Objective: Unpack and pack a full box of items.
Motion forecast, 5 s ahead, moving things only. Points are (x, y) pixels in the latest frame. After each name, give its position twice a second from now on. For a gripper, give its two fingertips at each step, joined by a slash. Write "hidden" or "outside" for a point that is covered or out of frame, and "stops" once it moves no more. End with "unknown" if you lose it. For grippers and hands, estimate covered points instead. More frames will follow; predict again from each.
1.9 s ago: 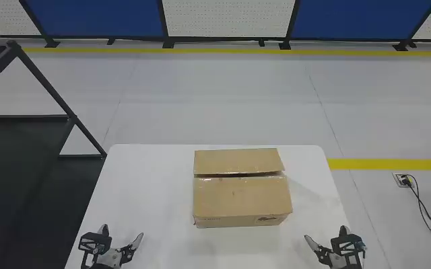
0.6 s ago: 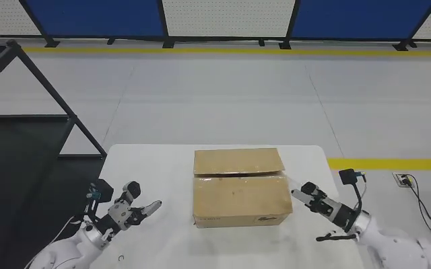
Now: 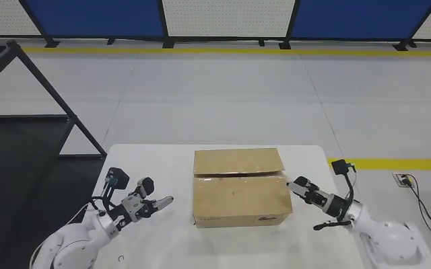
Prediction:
robot's left gripper: (150, 181)/(173, 200) (164, 180)/(181, 196) (164, 180)/(181, 196) (164, 180)/(181, 196) (164, 180)/(181, 196) (164, 180)/(181, 196) (164, 180)/(181, 196) (164, 180)/(181, 196) (164, 174)/(180, 187) stops
robot's right gripper: (288, 185)/(295, 182) (286, 184)/(287, 181) (298, 193)/(284, 184) (290, 241)/(281, 213) (294, 263)/(288, 230) (290, 264)/(285, 232) (298, 240)/(288, 209) (293, 196)/(287, 190) (282, 166)/(282, 184) (270, 153)/(274, 175) (272, 130)/(270, 152)

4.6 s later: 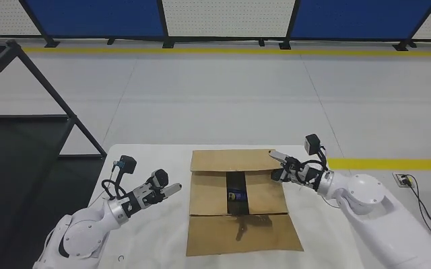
robot's left gripper: (164, 174)/(180, 187) (164, 174)/(180, 187) (165, 174)/(180, 187) (160, 175)/(176, 186) (160, 175)/(176, 186) (160, 175)/(176, 186) (160, 175)/(176, 186) (160, 175)/(176, 186) (160, 175)/(176, 186) (151, 177)/(167, 187) (147, 180)/(164, 191)
robot's right gripper: (270, 151)/(273, 172) (271, 125)/(270, 148) (265, 126)/(265, 149) (252, 110)/(258, 138) (246, 114)/(256, 142) (246, 107)/(253, 135) (246, 101)/(253, 129) (242, 105)/(252, 134) (237, 110)/(242, 133) (233, 134)/(240, 157) (213, 161)/(232, 175)

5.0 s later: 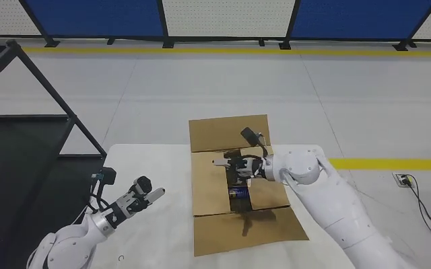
robot's left gripper: (147, 180)/(164, 191) (146, 178)/(162, 188) (146, 178)/(162, 188) (146, 178)/(162, 188) (145, 178)/(162, 186) (127, 184)/(138, 189) (136, 193)/(155, 199) (139, 195)/(160, 198) (142, 199)/(166, 200) (145, 200)/(172, 201) (158, 194)/(186, 198)
robot's right gripper: (213, 161)/(232, 175) (207, 172)/(228, 184) (208, 160)/(219, 176) (195, 153)/(203, 172) (185, 154)/(193, 174) (157, 154)/(171, 177) (149, 158)/(164, 181) (147, 158)/(160, 179) (167, 138)/(170, 155) (201, 125)/(200, 140) (273, 138)/(266, 155)

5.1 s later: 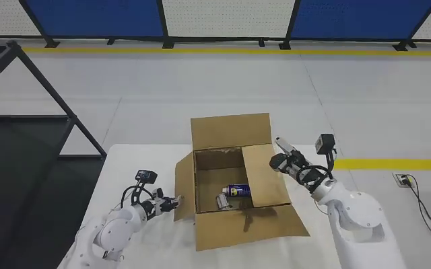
cardboard box: (240, 183) (240, 183) (240, 183) (235, 183) (226, 183) stops
blue spray can: (237, 190) (237, 190) (237, 190) (233, 191) (226, 192) stops
small silver metal part: (223, 202) (223, 202) (223, 202) (218, 201) (210, 201) stops
robot's left gripper: (160, 194)/(188, 197) (163, 191)/(191, 195) (155, 178)/(182, 180) (149, 167)/(174, 165) (138, 157)/(154, 148) (144, 151)/(157, 159) (179, 163)/(192, 165) (185, 169)/(197, 161) (218, 180)/(239, 171) (229, 177)/(251, 165) (240, 168)/(258, 155)
robot's right gripper: (278, 138)/(272, 158) (285, 144)/(280, 164) (289, 164)/(291, 186) (287, 167)/(288, 189) (273, 173)/(273, 191) (291, 159)/(283, 177) (305, 162)/(286, 176) (304, 166)/(285, 179) (315, 177)/(292, 187) (306, 182)/(285, 191) (295, 187)/(278, 197)

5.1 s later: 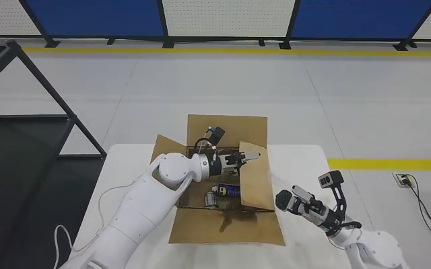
robot's left gripper: (242, 167)/(259, 153) (254, 155)/(271, 142) (267, 156)/(288, 145) (271, 157)/(293, 146) (262, 151)/(279, 138) (241, 147)/(249, 137) (236, 142)/(242, 133) (203, 130)/(194, 123) (200, 132)/(186, 123) (190, 151)/(183, 139) (173, 166)/(168, 148)
robot's right gripper: (295, 187)/(277, 196) (290, 191)/(274, 196) (314, 209)/(286, 192) (282, 189)/(276, 184) (295, 174)/(291, 182) (299, 164)/(294, 181) (292, 168)/(292, 185) (285, 173)/(289, 191) (278, 177)/(283, 191) (269, 177)/(264, 179) (257, 171)/(256, 175)

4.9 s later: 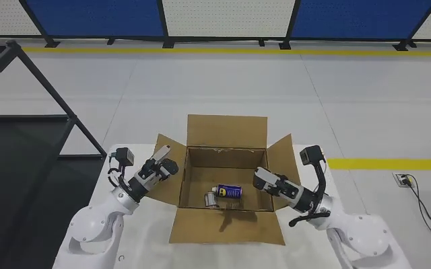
robot's left gripper: (174, 164)/(167, 146) (171, 168)/(164, 147) (161, 172)/(150, 151) (160, 168)/(145, 148) (156, 168)/(140, 149) (140, 165)/(113, 148) (141, 166)/(113, 148) (141, 166)/(113, 148) (143, 168)/(116, 151) stops
robot's right gripper: (257, 171)/(256, 175) (244, 176)/(248, 176) (206, 176)/(228, 173) (195, 168)/(223, 168) (189, 176)/(221, 169) (193, 182)/(226, 163) (199, 181)/(232, 164) (208, 188)/(236, 169) (219, 197)/(241, 171) (222, 196)/(244, 170) (223, 202)/(241, 173)

